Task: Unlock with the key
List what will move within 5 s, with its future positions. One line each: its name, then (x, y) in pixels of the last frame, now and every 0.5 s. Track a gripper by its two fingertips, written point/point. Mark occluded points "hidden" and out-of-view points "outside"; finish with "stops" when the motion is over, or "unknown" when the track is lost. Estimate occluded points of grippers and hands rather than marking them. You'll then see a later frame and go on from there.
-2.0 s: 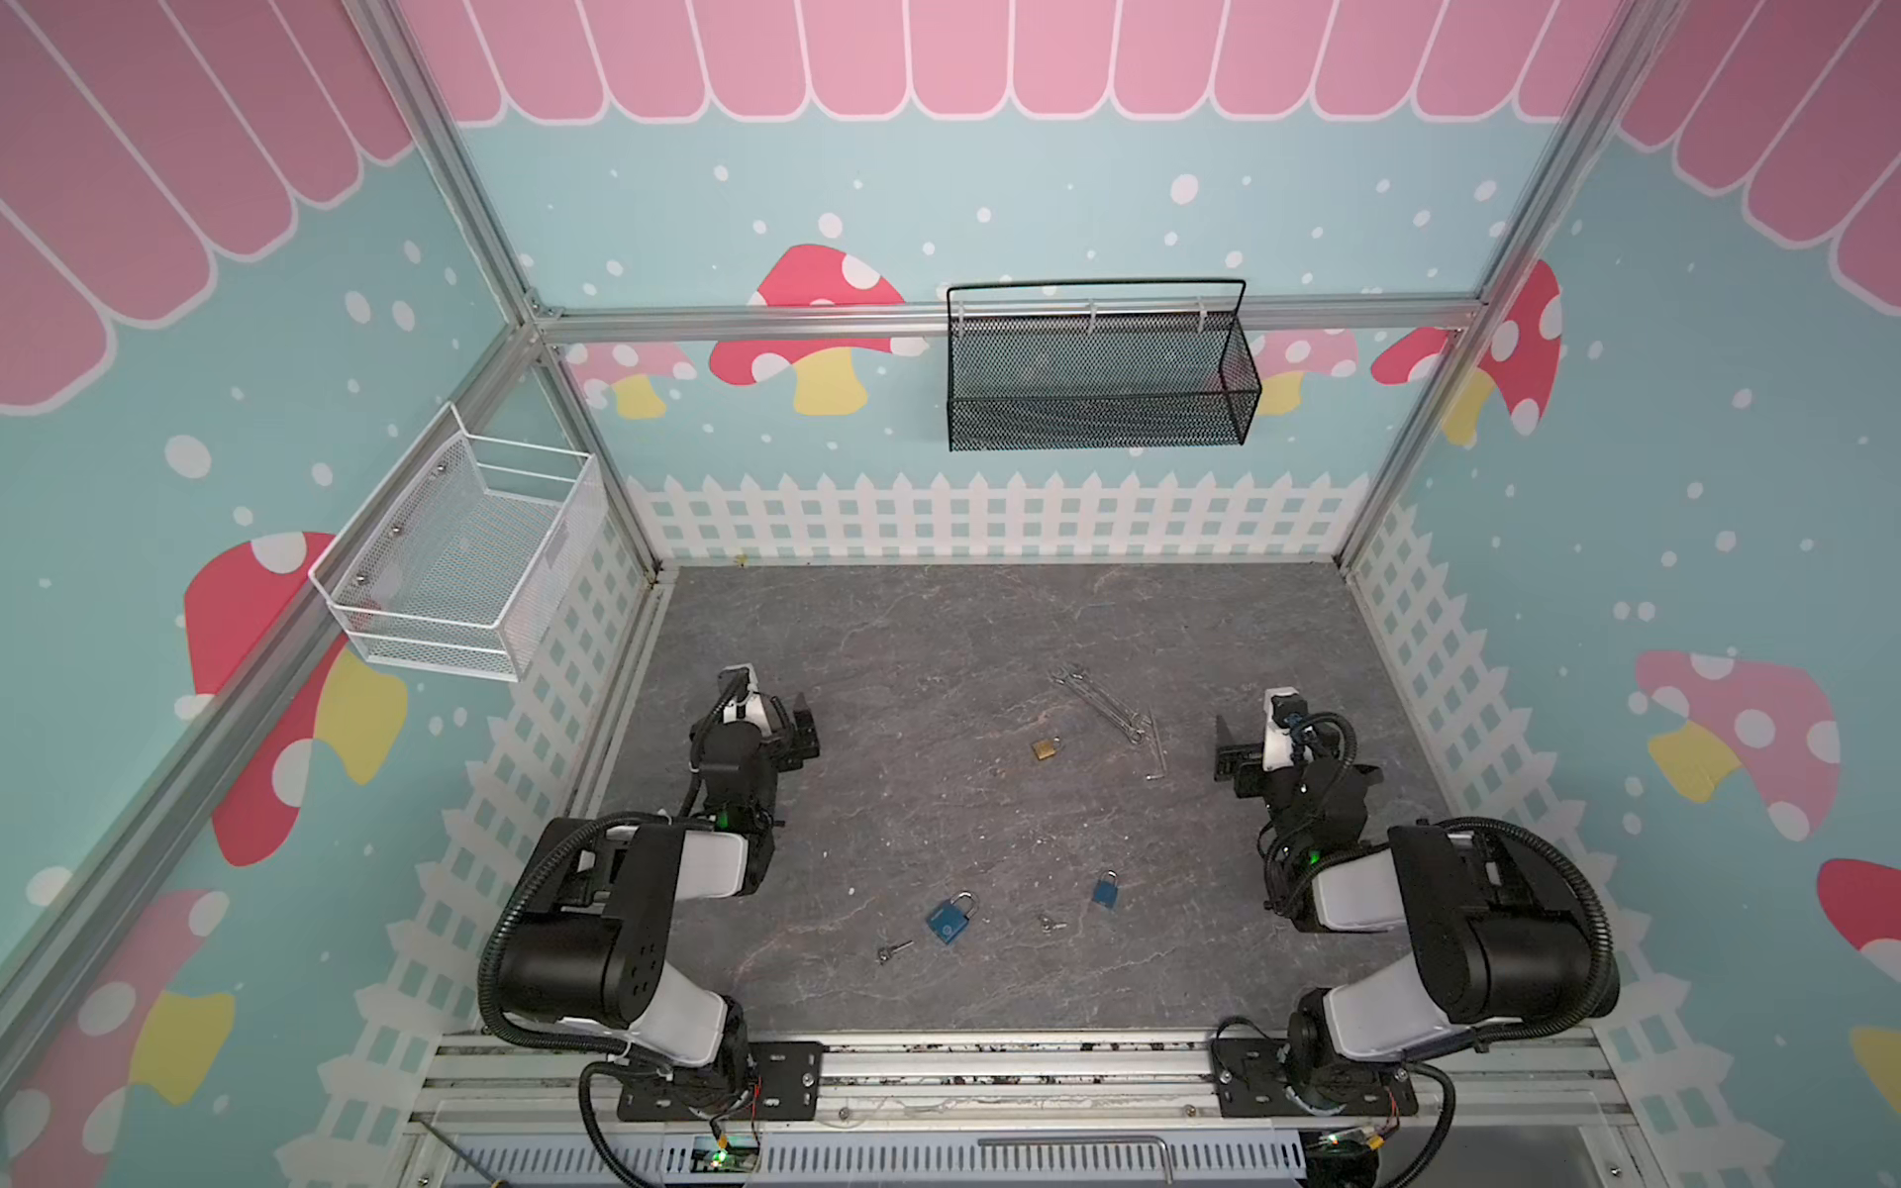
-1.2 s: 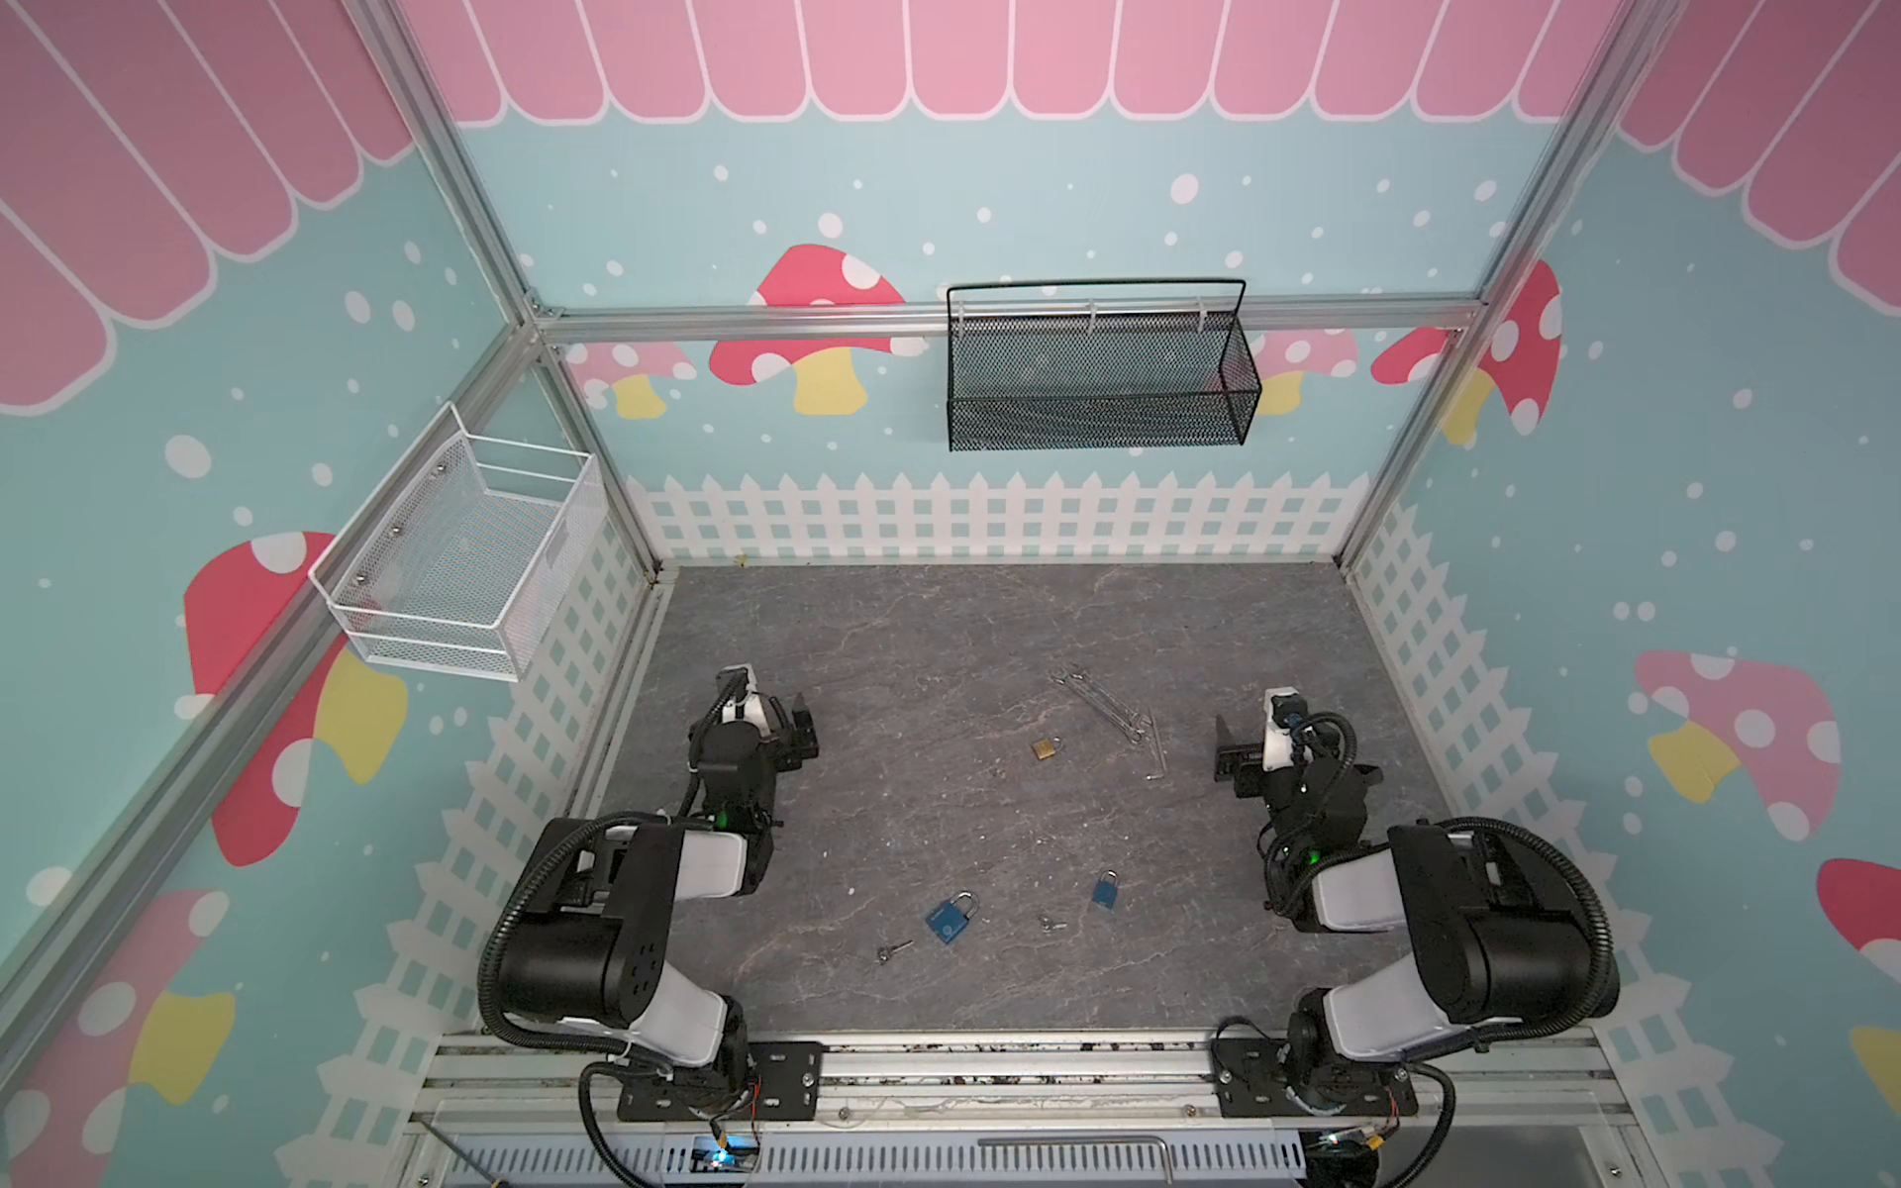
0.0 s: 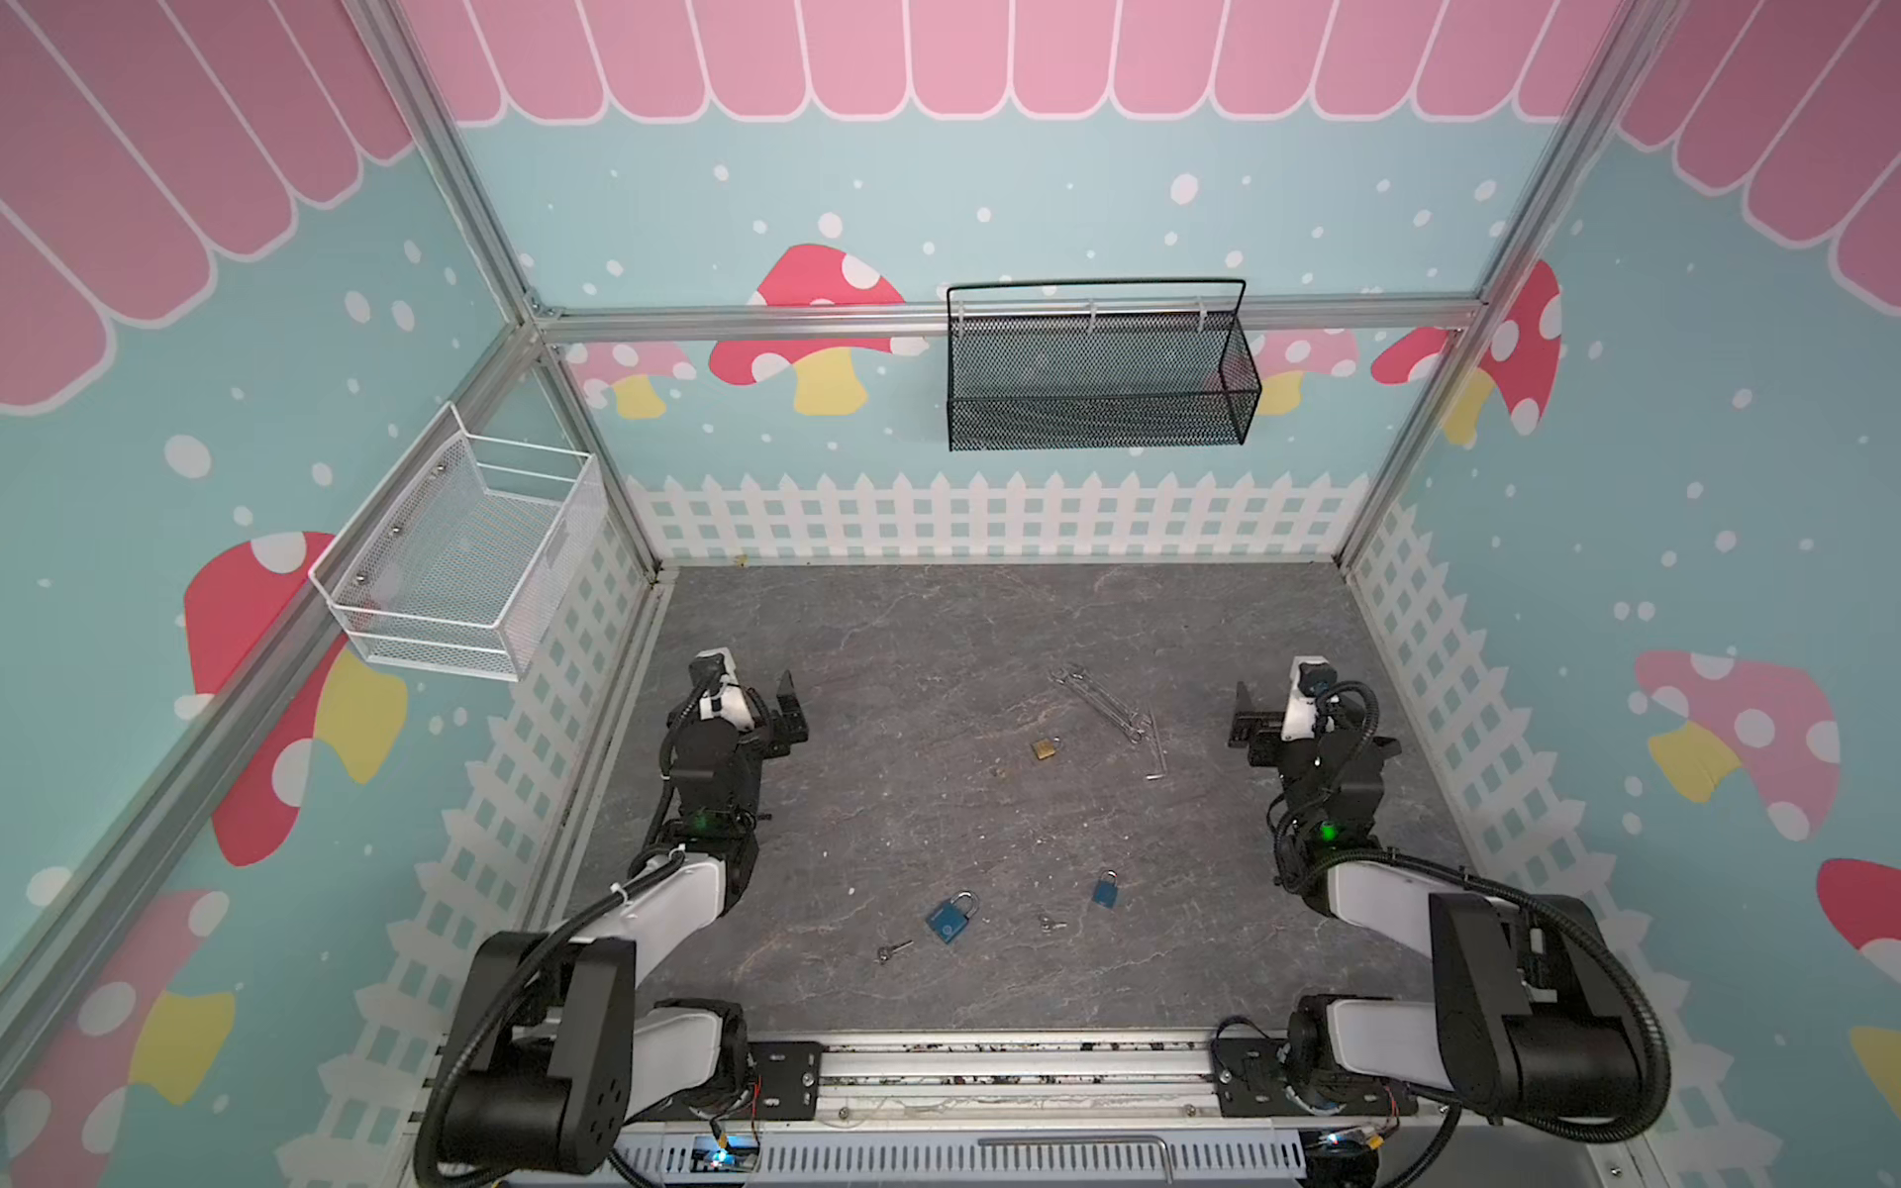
robot's left gripper: (710, 687)/(786, 675) (698, 701)/(752, 660) (767, 734)/(819, 696) (853, 789)/(912, 773) (893, 829)/(955, 819) (882, 836)/(947, 822) (877, 842)/(943, 828) (877, 842)/(943, 826) (877, 842)/(943, 825) (879, 837)/(944, 821) (883, 788)/(953, 792)
robot's right gripper: (1242, 686)/(1320, 687) (1247, 685)/(1313, 714) (1191, 725)/(1250, 747) (1098, 808)/(1160, 813) (1044, 899)/(1104, 893) (1018, 908)/(1062, 897) (1026, 922)/(1055, 910) (1027, 923)/(1042, 915) (1036, 919)/(1039, 917) (1035, 908)/(1037, 908) (1020, 839)/(1022, 838)

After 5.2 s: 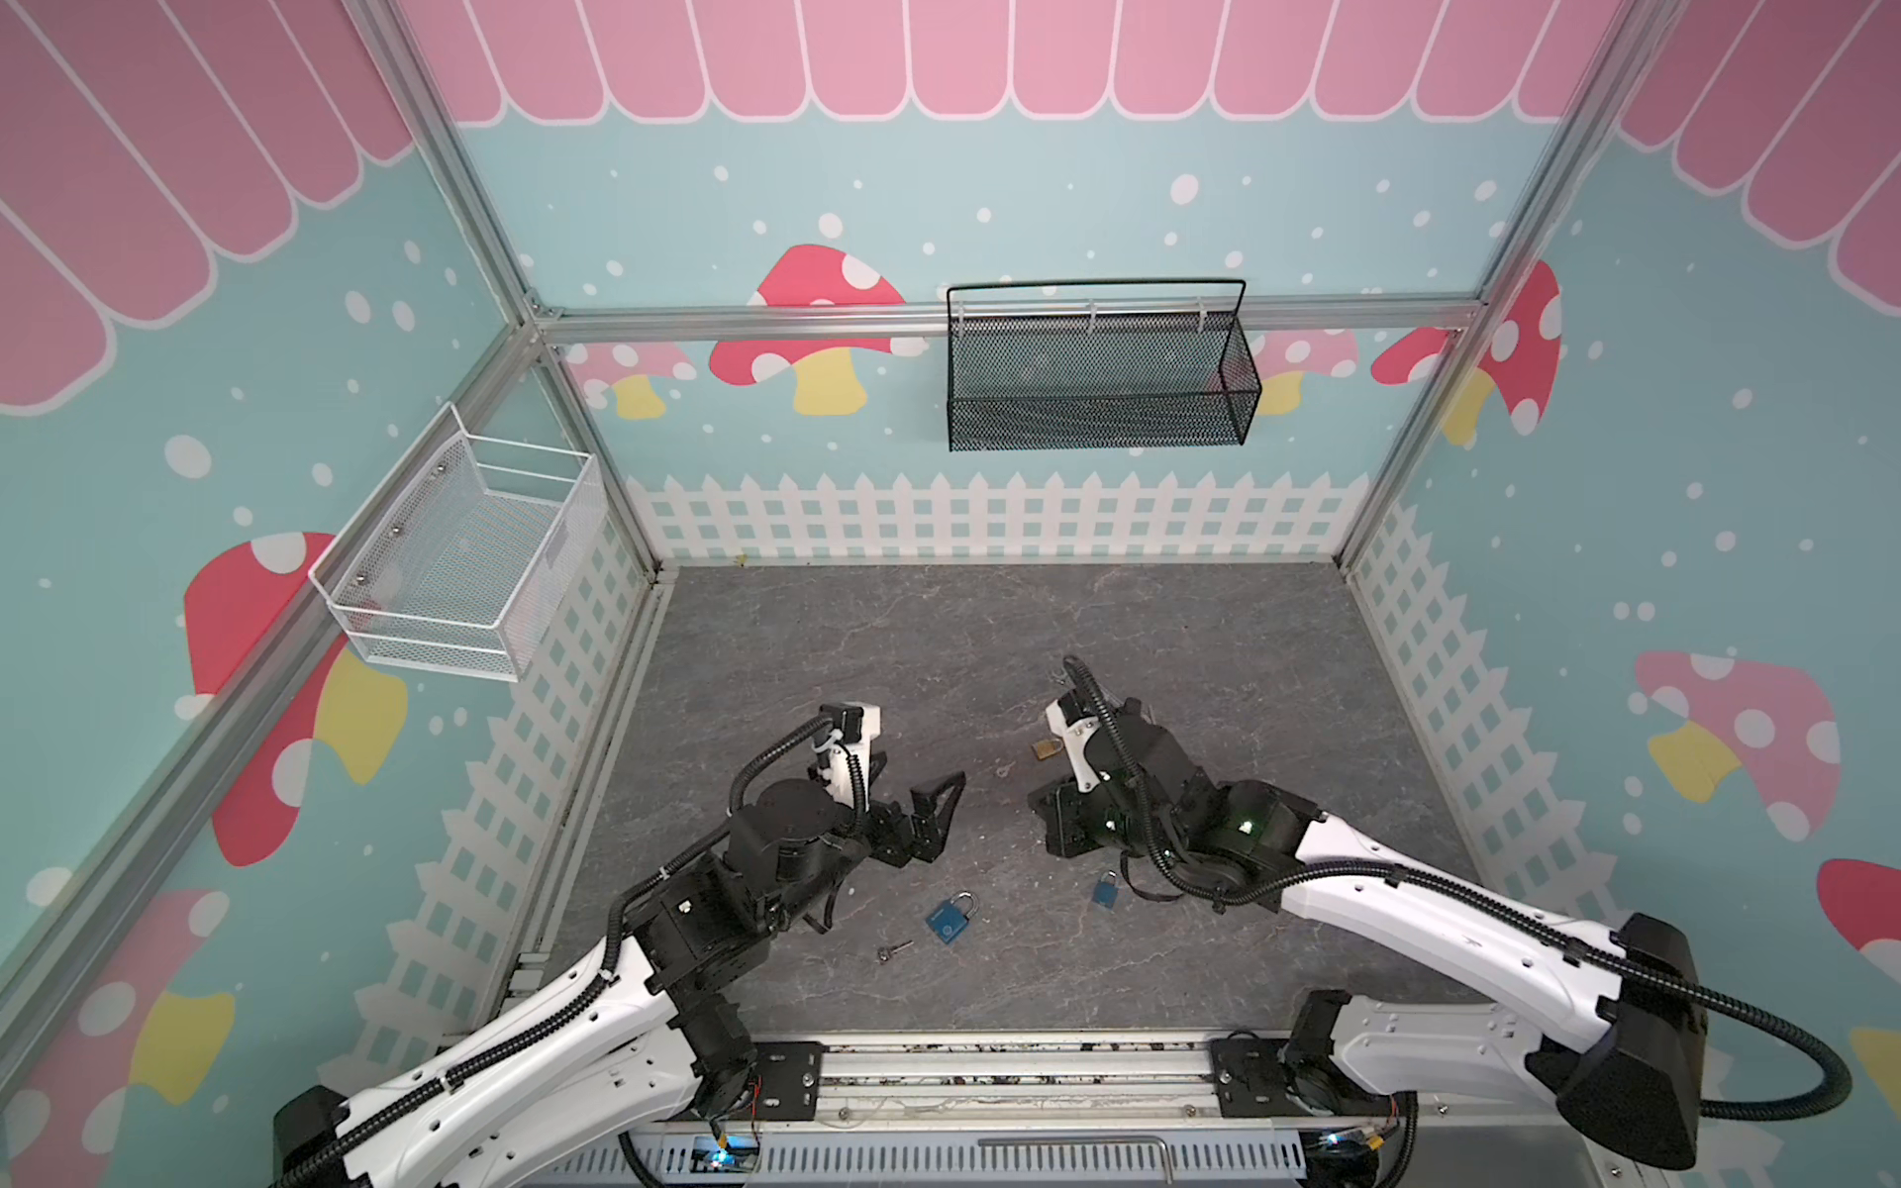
small silver key: hidden hidden (1040, 734) (1041, 735) (1042, 736) (1045, 739) (1043, 751) (1035, 773) (1040, 778) (1049, 778) (1058, 777)
robot's left gripper: (891, 757)/(961, 778) (971, 746)/(1007, 778) (1037, 751)/(1060, 781) (1055, 754)/(1064, 767) (1058, 757)/(1063, 763) (1058, 758)/(1058, 758) (1052, 771)/(1052, 771) (1056, 782)/(1056, 782) stops
robot's right gripper: (1032, 799)/(1034, 799) (1051, 737)/(1053, 737) (1043, 729)/(1045, 729) (1043, 729)/(1045, 729) (1043, 729)/(1045, 729) (1045, 728)/(1047, 728) (1037, 733)/(1065, 721) (1032, 774)/(1055, 750) (1046, 777)/(1058, 761) stops

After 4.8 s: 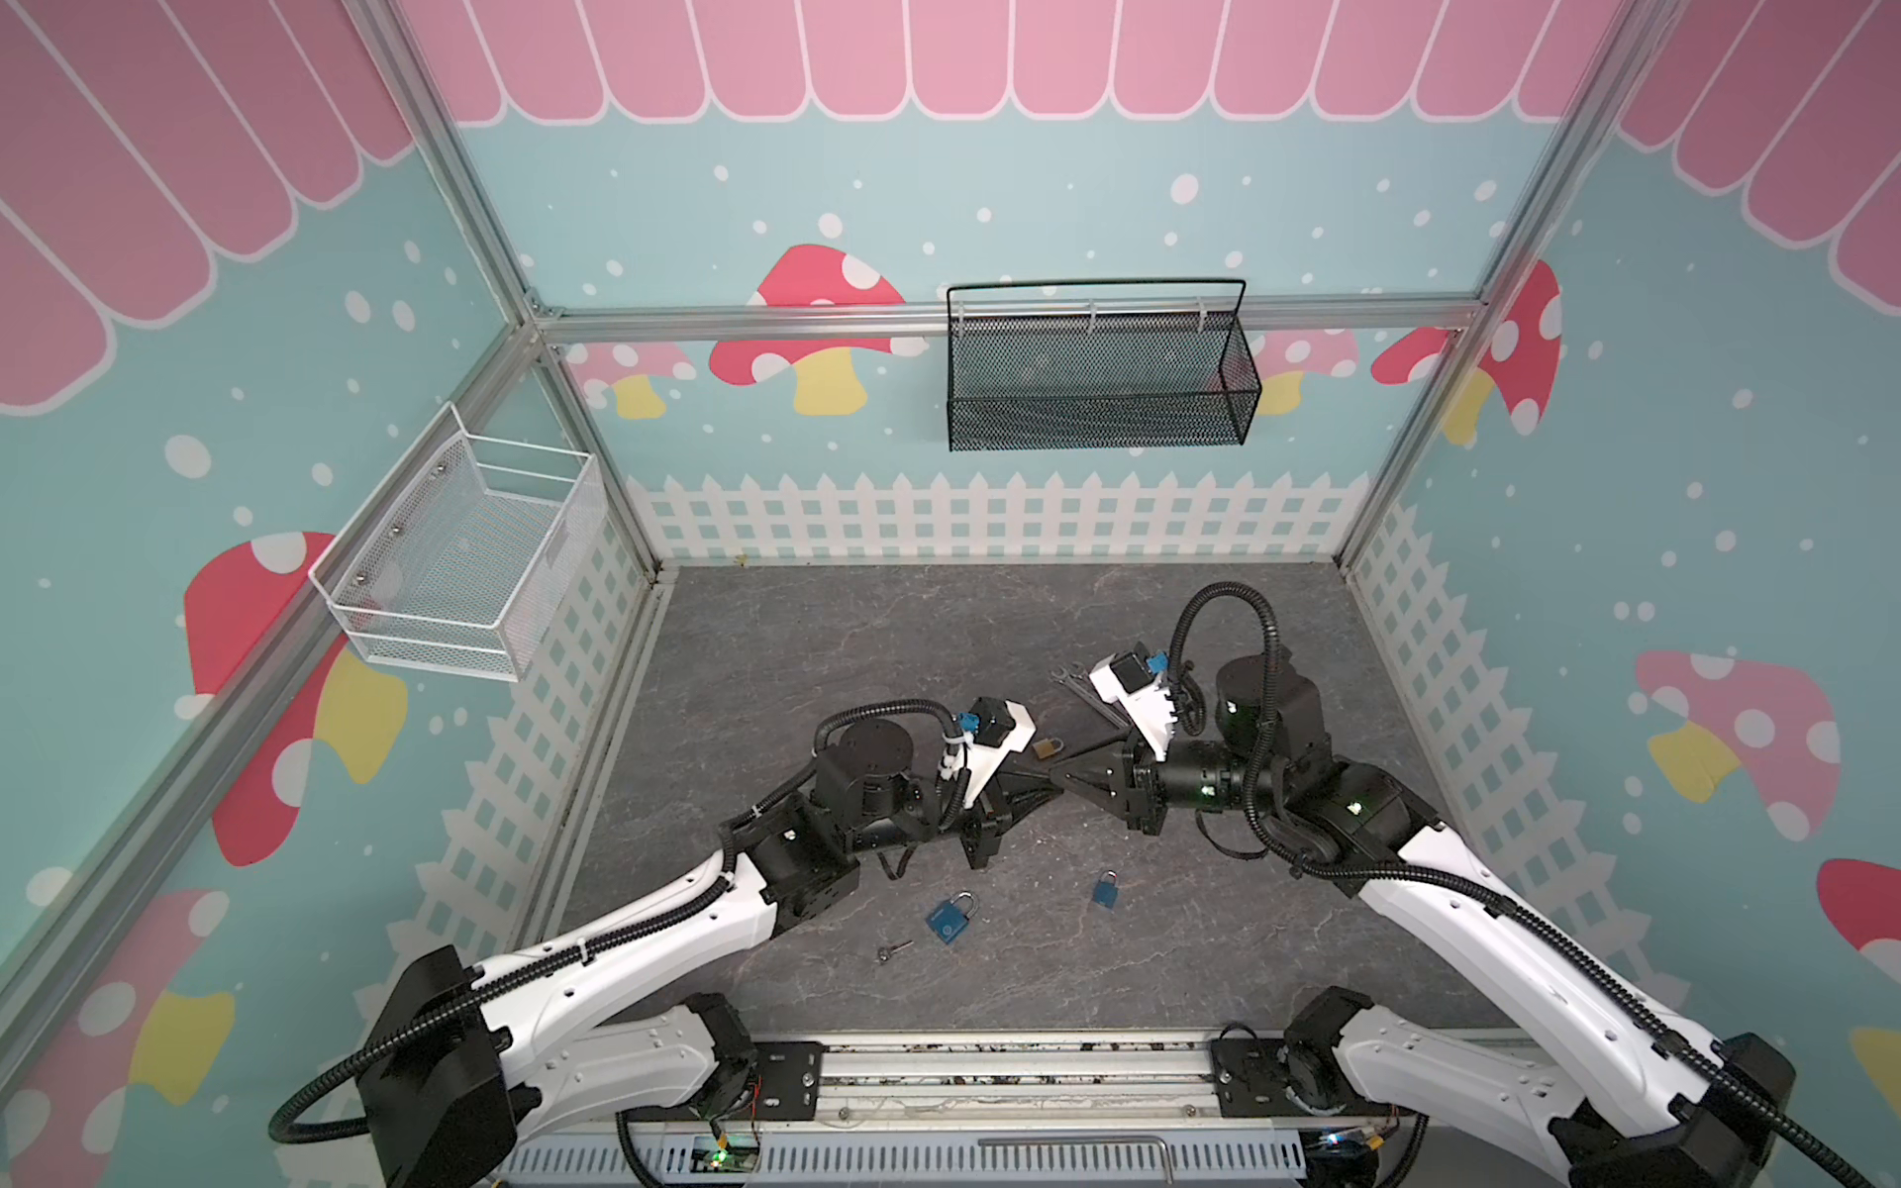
small silver key: (1054, 778) (1063, 775) (1069, 766) (1058, 748) (1060, 704) (1054, 707) (1051, 704) (1051, 704) (1054, 704) (1034, 698) (1063, 738)
robot's left gripper: (1063, 787)/(1063, 788) (1066, 785)/(1066, 785) (1067, 779)/(1067, 779) (1044, 754)/(1064, 789) (1017, 739)/(1041, 751) (1021, 711)/(1033, 708) (1036, 703)/(1040, 701) (1044, 699)/(1044, 699) (1047, 698)/(1047, 698) (1021, 690)/(1022, 690) (1055, 727)/(1055, 727)
robot's right gripper: (1052, 773)/(1056, 766) (1057, 768)/(1058, 765) (1059, 761)/(1060, 759) (1062, 741)/(1063, 740) (1070, 694)/(1071, 693) (1065, 695)/(1066, 695) (1057, 696)/(1057, 696) (1057, 694)/(1058, 694) (1060, 694)/(1064, 695) (1066, 705)/(1090, 690) (1075, 756)/(1085, 735)

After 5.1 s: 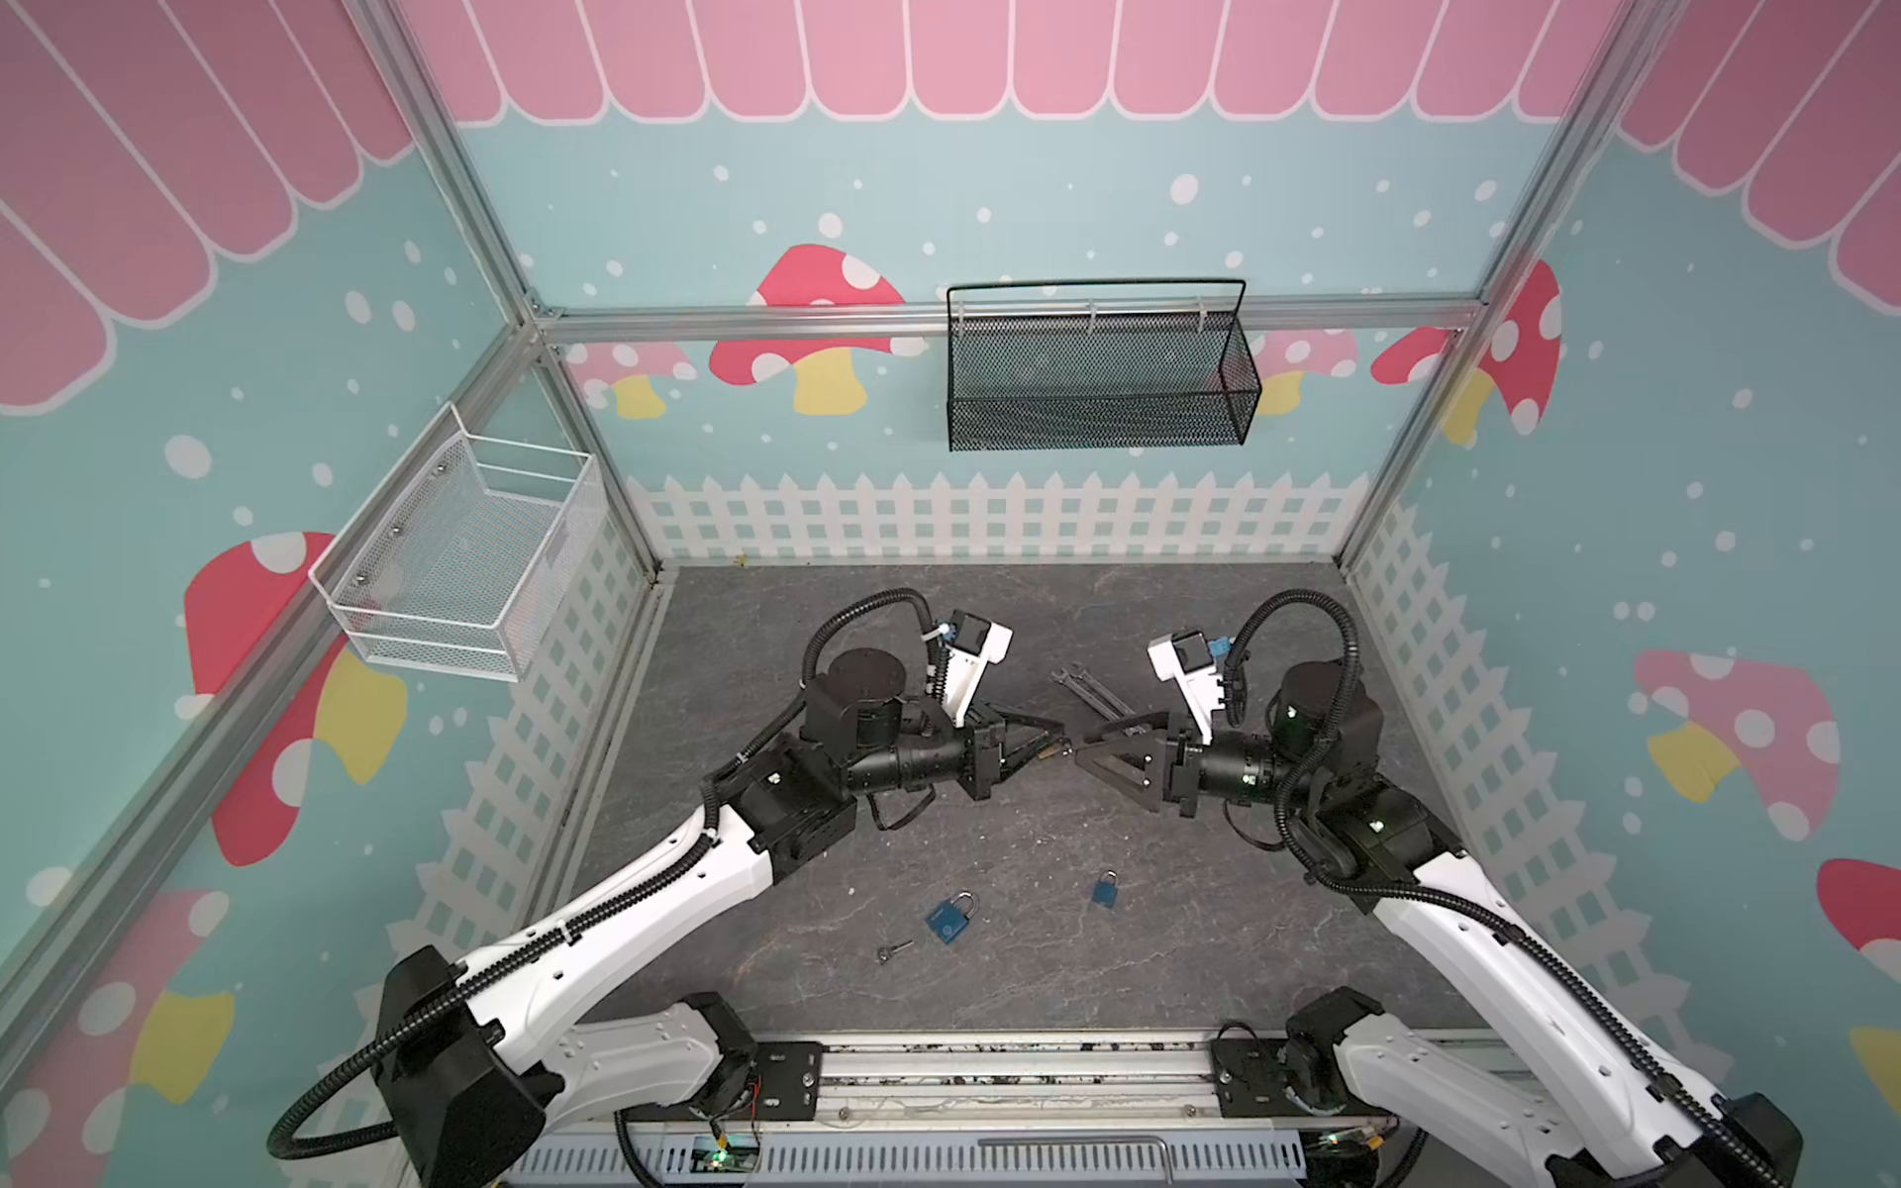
small silver key: (1069, 745) (1074, 745) (1079, 745) (1092, 746) (1109, 748) (1140, 764) (1173, 802) hidden hidden hidden hidden
robot's left gripper: (1060, 730)/(1061, 730) (1076, 734)/(1076, 734) (1080, 734)/(1080, 734) (1080, 736)/(1080, 736) (1053, 709)/(1075, 725) (1043, 791)/(1083, 800) (1091, 871)/(1134, 885) (1093, 886)/(1130, 901) (1095, 889)/(1126, 902) (1098, 890)/(1122, 900) (1102, 887)/(1109, 890)
robot's right gripper: (1078, 755)/(1086, 736) (1082, 757)/(1083, 743) (1080, 757)/(1079, 748) (1079, 755)/(1078, 753) (1092, 752)/(1092, 751) (1144, 780)/(1145, 780) (1173, 812)/(1174, 813) stops

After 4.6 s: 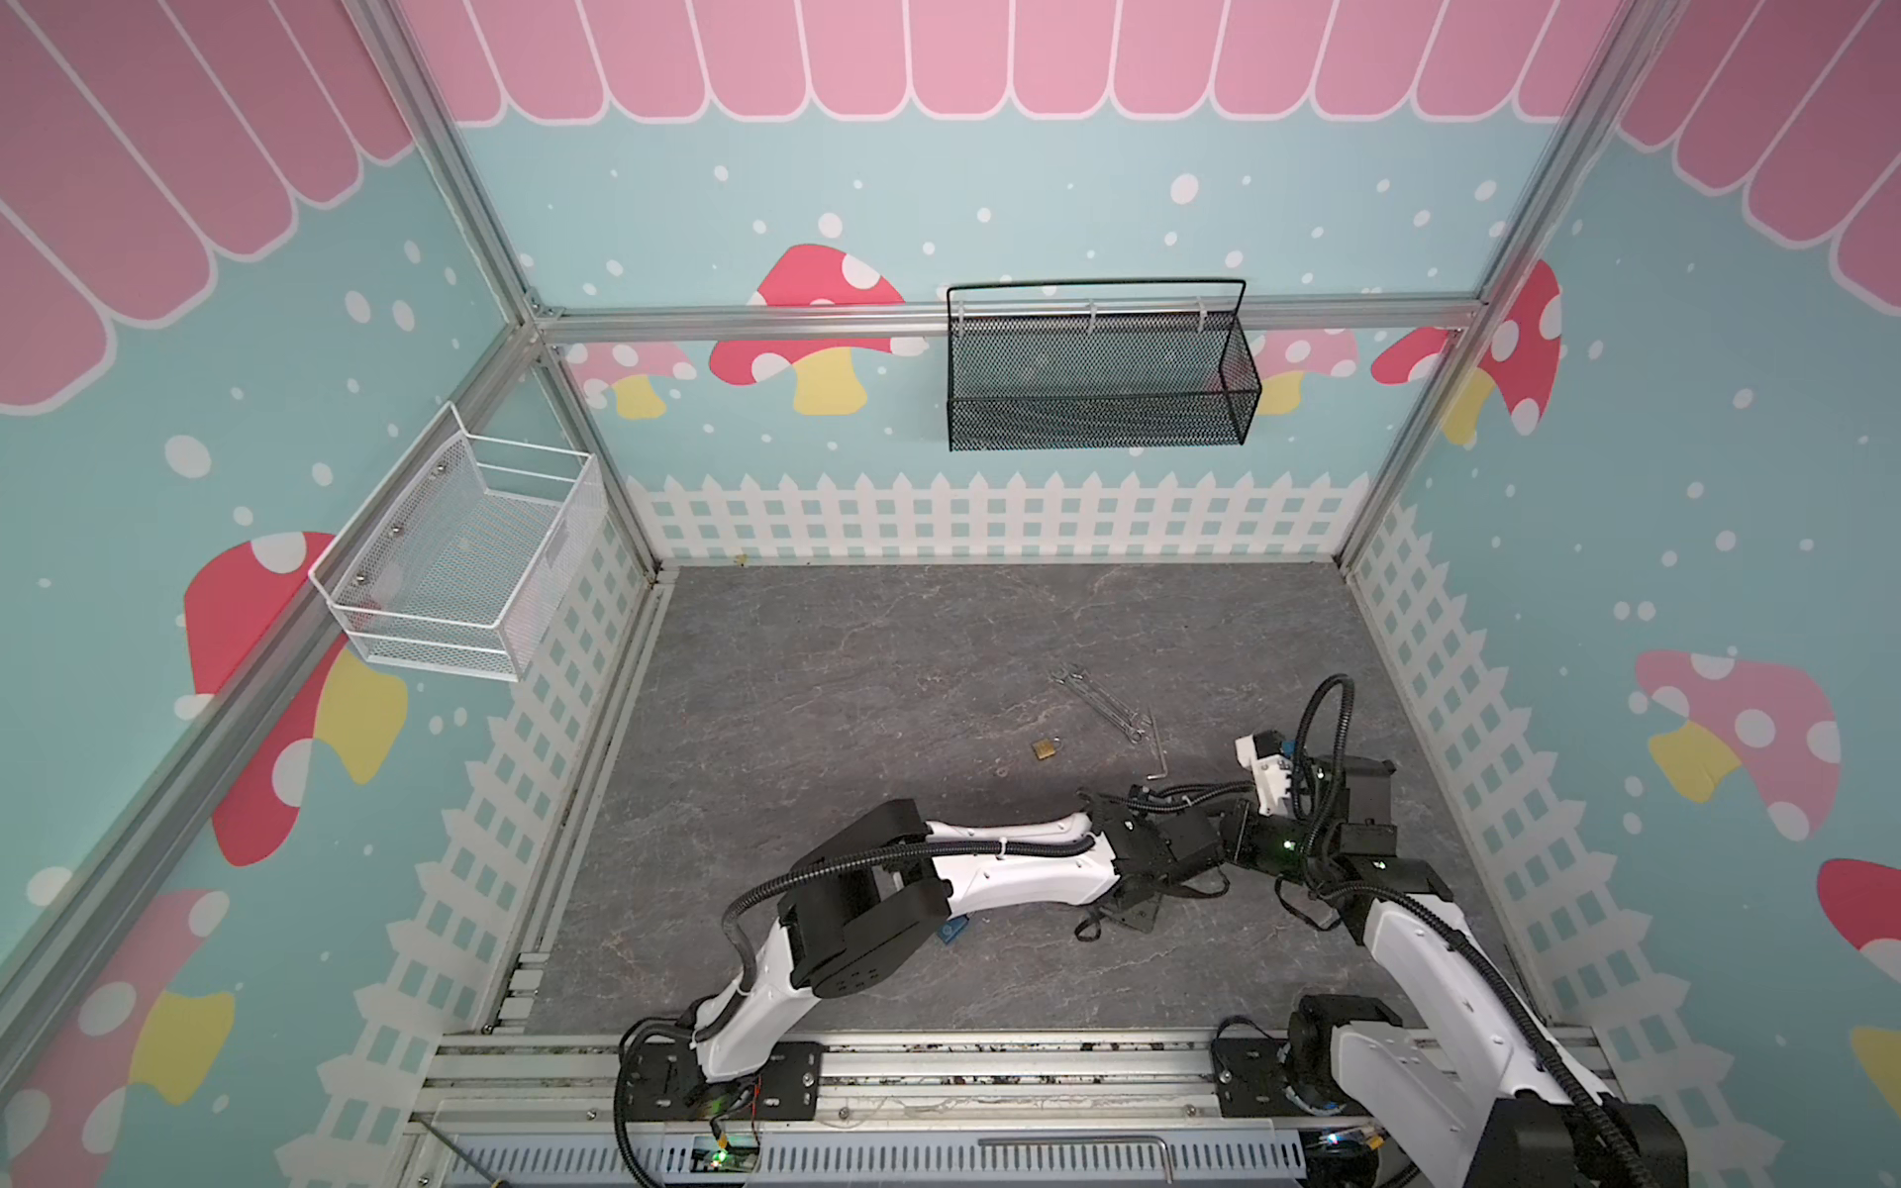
small silver key: hidden hidden hidden (1149, 819) (1081, 853) hidden hidden hidden hidden hidden hidden
robot's left gripper: (1097, 889)/(1121, 899) (1101, 885)/(1109, 888) (1079, 873)/(1088, 875) (1041, 830)/(1049, 826) (1029, 817)/(1036, 810) stops
robot's right gripper: (1179, 818)/(1181, 818) (1178, 817)/(1180, 818) (1182, 818)/(1183, 819) (1146, 823)/(1148, 824) (1075, 867)/(1077, 867) (1045, 846)/(1047, 846) (1042, 848)/(1044, 849) (1040, 838)/(1042, 838) stops

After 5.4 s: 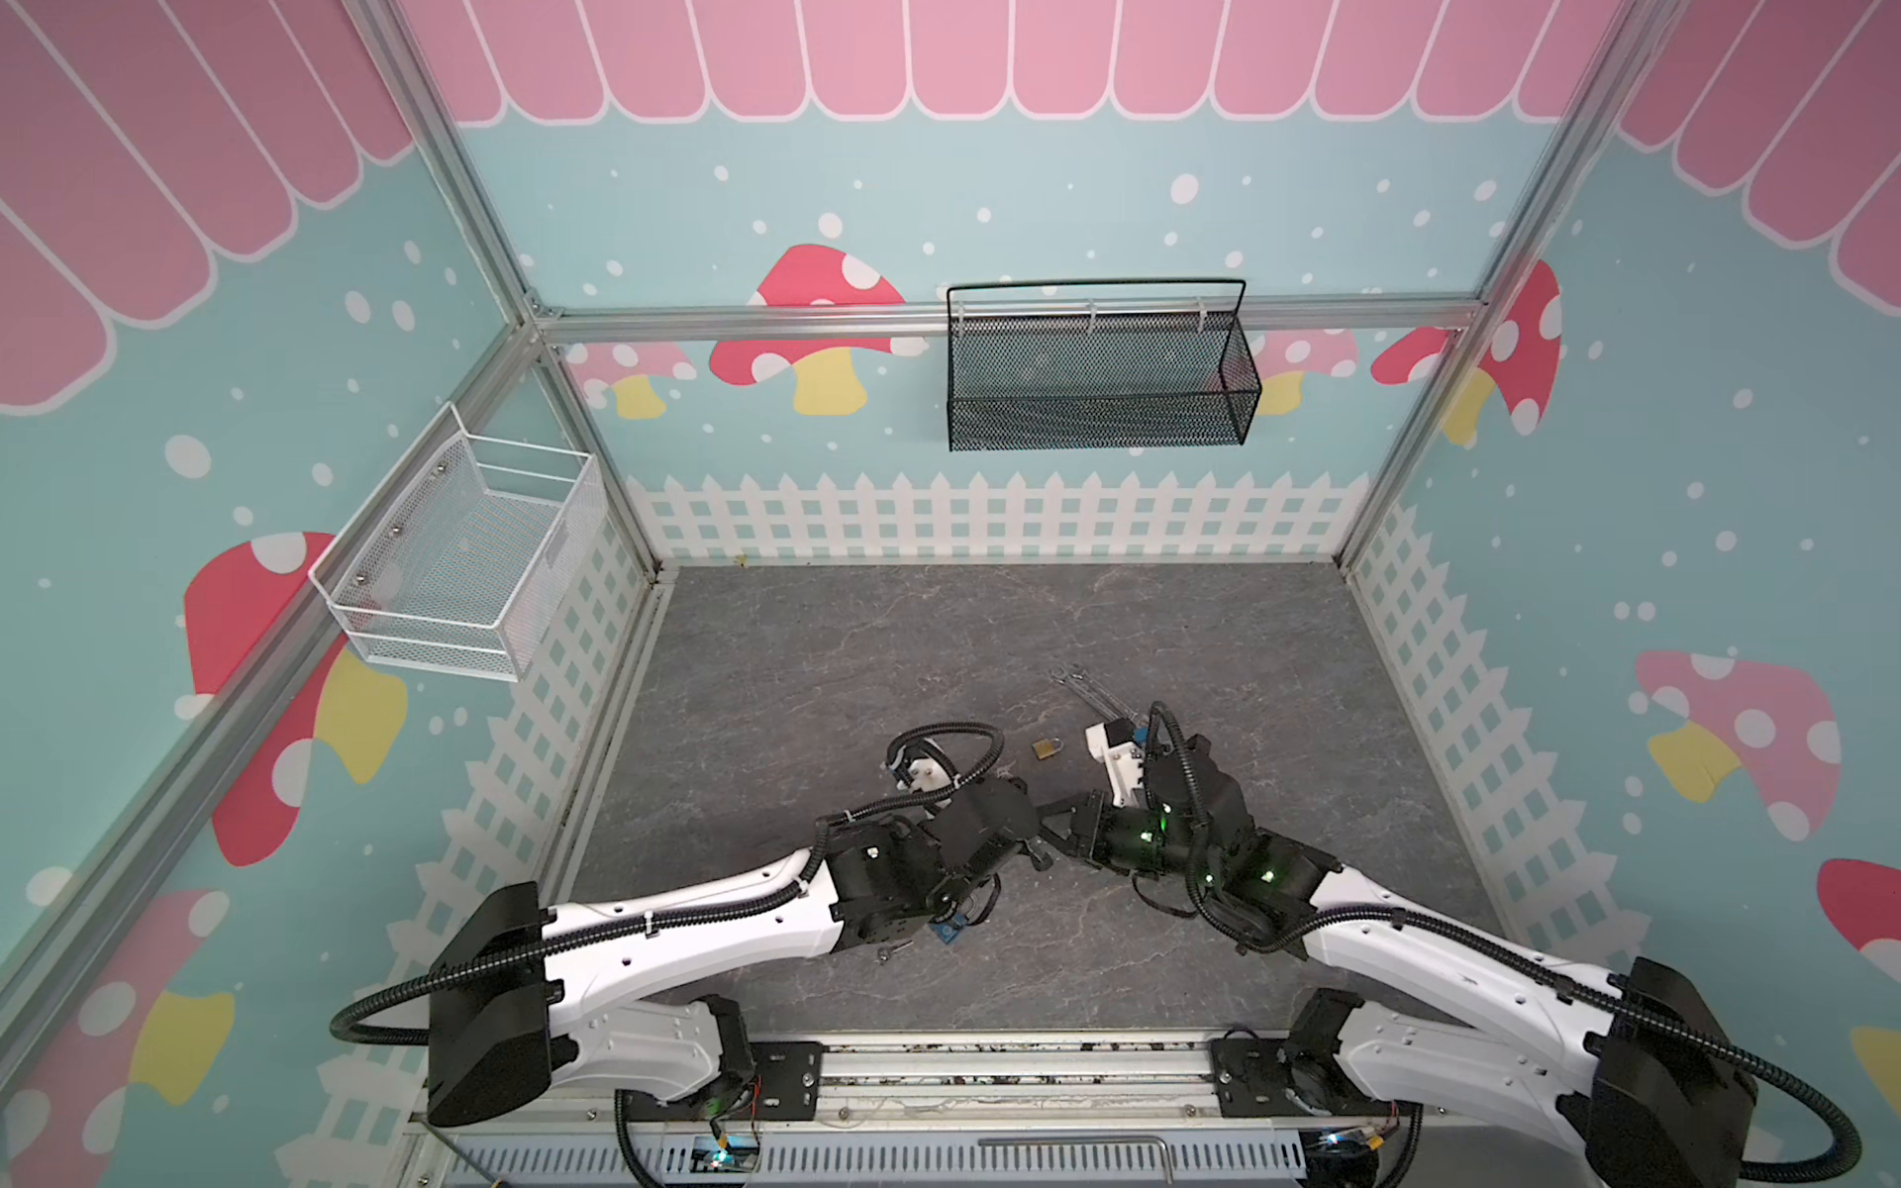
small silver key: (1037, 855) (1032, 857) (1024, 862) (1001, 864) (968, 855) hidden hidden hidden hidden hidden hidden
robot's left gripper: (1016, 799)/(1022, 792) (1016, 788)/(1021, 781) (1011, 789)/(1018, 783) (980, 788)/(988, 783) (958, 786)/(968, 789) (982, 807)/(991, 814) stops
robot's right gripper: (1024, 817)/(1025, 818) (1023, 807)/(1024, 808) (1022, 809)/(1024, 810) (1029, 805)/(1048, 803) (1047, 786)/(1077, 772) (1007, 782)/(1039, 760) (990, 781)/(1024, 758) (994, 776)/(1030, 753) (999, 776)/(1035, 750) (1008, 794)/(1044, 765) (1017, 788)/(1054, 757)

